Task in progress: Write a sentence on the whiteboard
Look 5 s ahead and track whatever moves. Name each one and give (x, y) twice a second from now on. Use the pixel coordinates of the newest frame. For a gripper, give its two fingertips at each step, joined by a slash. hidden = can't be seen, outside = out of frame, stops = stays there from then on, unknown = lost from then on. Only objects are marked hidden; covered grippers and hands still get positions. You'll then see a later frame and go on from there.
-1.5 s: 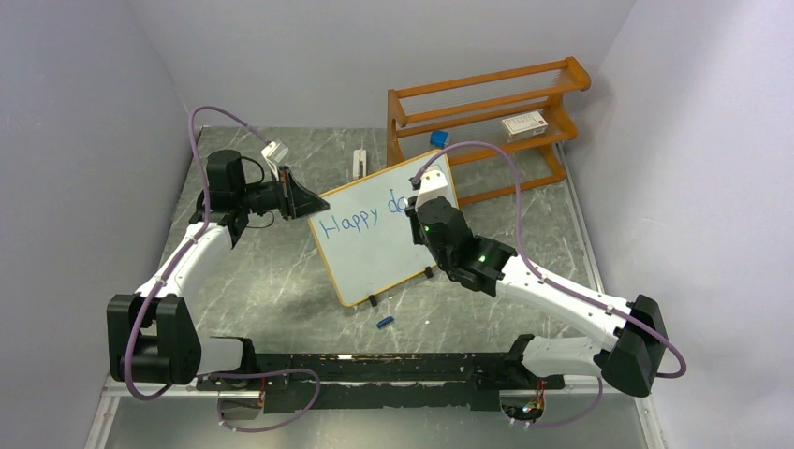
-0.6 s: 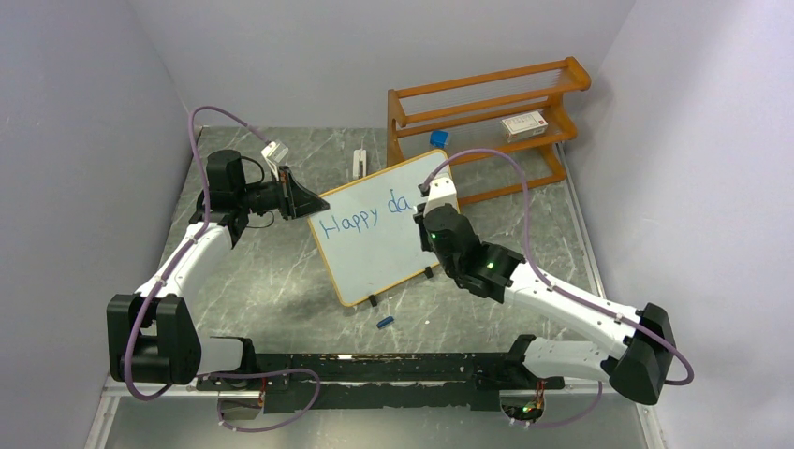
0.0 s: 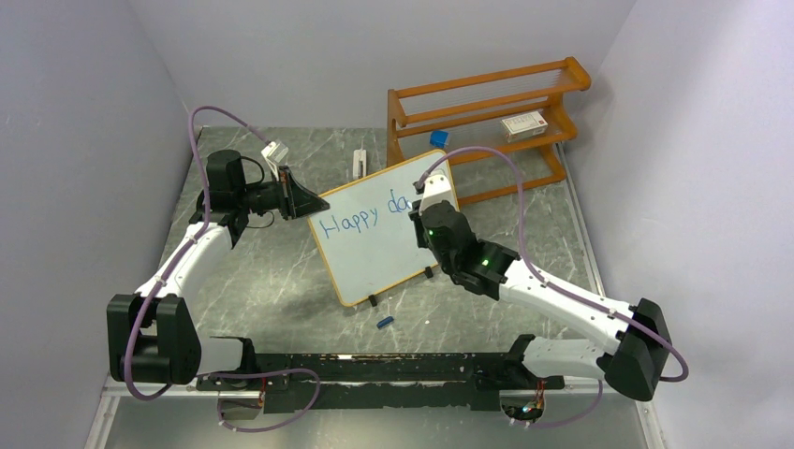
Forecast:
white marker pen with blue tip: (419, 212) (421, 212) (422, 211) (424, 210) (425, 206) (426, 204) (427, 208) (428, 213) (427, 217) (433, 216) (438, 217)
robot's right gripper: (418, 215)/(420, 214) (419, 210)/(422, 209) (420, 216)/(423, 215) (426, 215)/(429, 214) (426, 208)/(428, 207) (425, 205)/(427, 204) (426, 214)/(429, 213) (428, 223)/(430, 222) (425, 229)/(428, 228) (423, 223)/(425, 222) (437, 221)/(440, 220)

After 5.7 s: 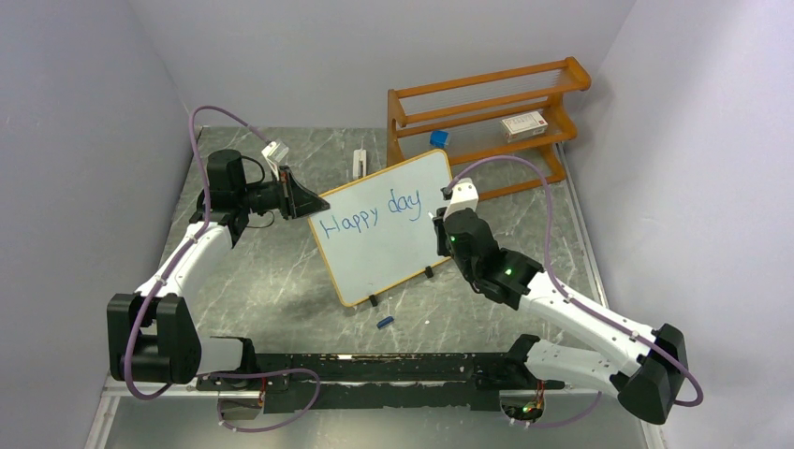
white marker pen with blue tip: (442, 222) (439, 219) (437, 219) (434, 225) (427, 235) (408, 255) (389, 269) (373, 271) (363, 270) (365, 273) (370, 270)
robot's right gripper: (438, 224)/(441, 224) (435, 222)/(438, 221) (435, 223)/(437, 222) (437, 222)/(440, 222) (425, 237)/(428, 236) (405, 260)/(407, 258) (389, 270)/(392, 268) (373, 273)/(376, 272) (361, 272)/(364, 270) (368, 277)/(370, 276) (371, 272)/(374, 270)

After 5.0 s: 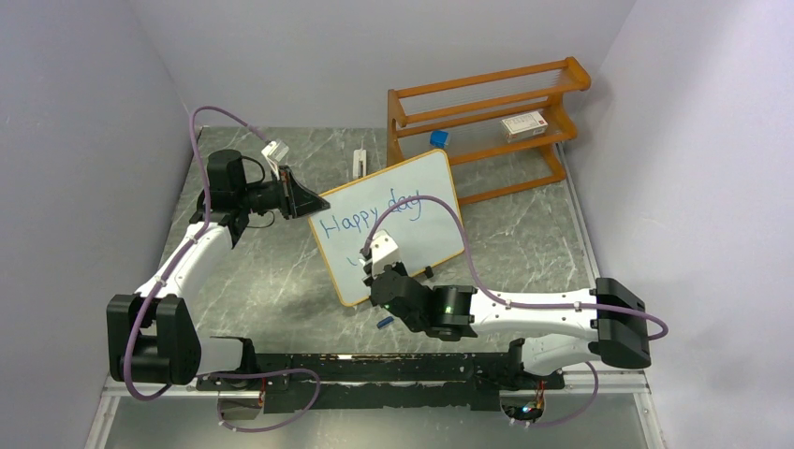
robot's right gripper: (371, 272)/(374, 270) (369, 269)/(372, 268) (369, 275)/(372, 273) (365, 292)/(367, 290) (371, 276)/(374, 274) (373, 266)/(375, 264) (371, 269)/(374, 267) (376, 274)/(378, 273) (380, 271)/(382, 269) (378, 266)/(380, 265) (373, 264)/(376, 263)

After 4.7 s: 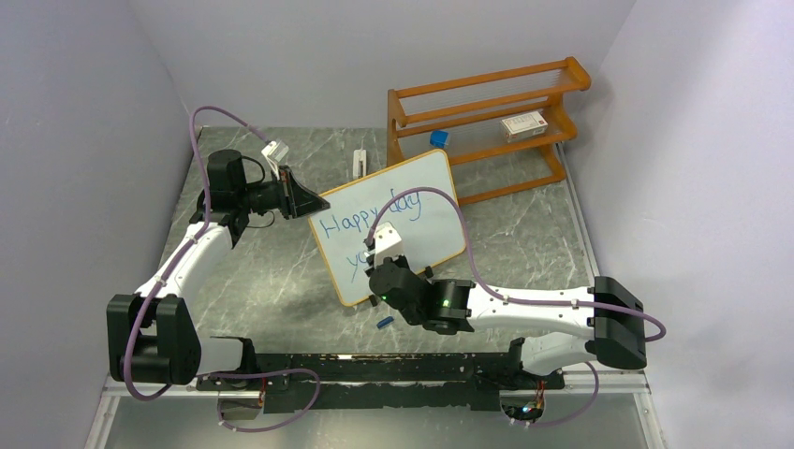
white marker pen with blue tip: (375, 264) (371, 264) (381, 258) (380, 259) (380, 261) (381, 264) (384, 262) (387, 258) (388, 260) stops
robot's right gripper: (375, 265)/(378, 263) (371, 266)/(373, 265) (381, 258)/(384, 257) (380, 260)/(383, 258) (381, 262)/(383, 261) (384, 269)/(386, 267) (389, 266)/(391, 264) (388, 257)/(391, 255) (391, 261)/(394, 260) (394, 267)/(396, 265) (398, 262)/(401, 261)

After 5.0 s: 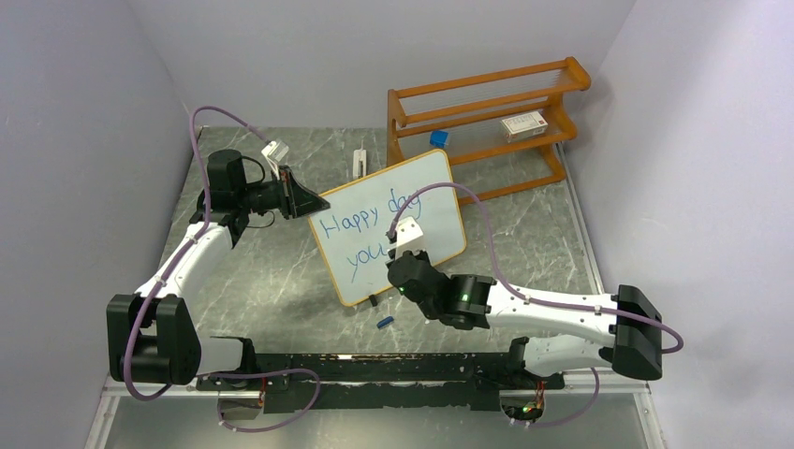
white marker pen with blue tip: (395, 259) (392, 256) (393, 257) (394, 261) (395, 261) (395, 260) (395, 257) (398, 254) (405, 250) (411, 247) (412, 246)
robot's right gripper: (397, 261)/(400, 260) (394, 254)/(397, 253) (395, 256)/(398, 255) (398, 262)/(401, 261) (398, 265)/(401, 263) (398, 263)/(401, 262) (397, 257)/(400, 256) (399, 252)/(402, 251) (405, 250)/(407, 249) (413, 248)/(416, 247) (411, 246)/(414, 245)

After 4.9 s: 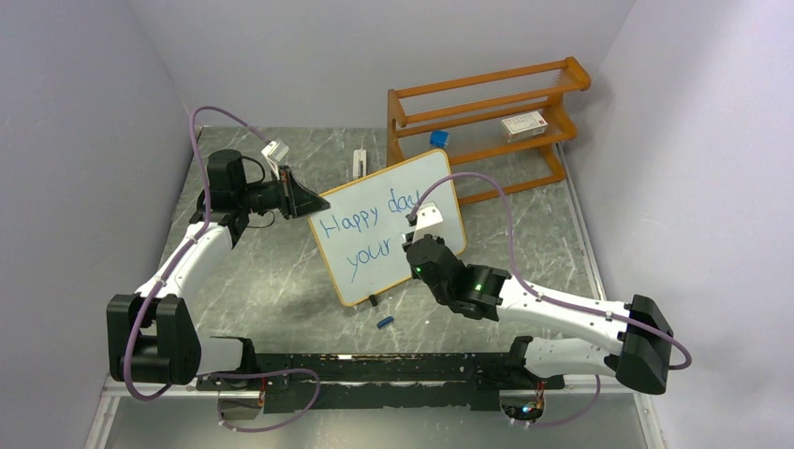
white marker pen with blue tip: (412, 246) (412, 248) (412, 255) (416, 251) (415, 245) (413, 244) (418, 241) (420, 244) (417, 249) (427, 245) (429, 242)
robot's right gripper: (412, 246)/(414, 245) (412, 250)/(415, 250) (414, 264)/(417, 262) (415, 256)/(418, 255) (412, 245)/(415, 244) (411, 244)/(414, 244) (416, 242)/(419, 241) (418, 250)/(421, 249) (413, 255)/(416, 254) (425, 246)/(428, 246) (427, 242)/(430, 241)

